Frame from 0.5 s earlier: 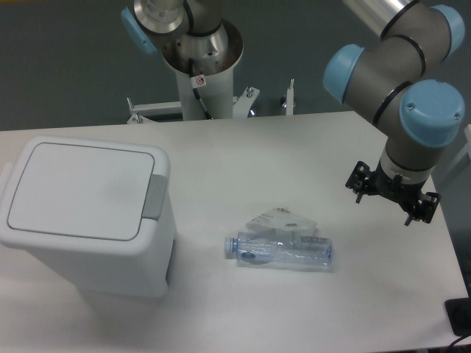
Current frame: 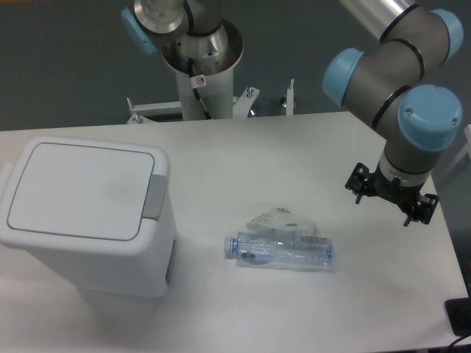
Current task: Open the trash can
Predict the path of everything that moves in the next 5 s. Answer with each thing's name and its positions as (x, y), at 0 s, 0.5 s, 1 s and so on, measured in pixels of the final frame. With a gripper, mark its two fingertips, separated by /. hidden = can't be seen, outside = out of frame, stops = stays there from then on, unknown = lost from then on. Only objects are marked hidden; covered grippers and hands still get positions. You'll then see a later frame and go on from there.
white trash can lid: (81, 191) (81, 191) (81, 191) (81, 191) (81, 191) (81, 191) (81, 191) (68, 183) (21, 156) (15, 157) (15, 157)
gripper: (406, 221)/(362, 201) (386, 216)/(342, 198) (351, 234)/(305, 218) (271, 237)/(221, 225) (239, 221)/(188, 207) (224, 213)/(171, 199) (216, 215)/(164, 201) (212, 217)/(160, 202) (212, 218)/(160, 204) (223, 215)/(170, 200) (333, 222)/(280, 216)

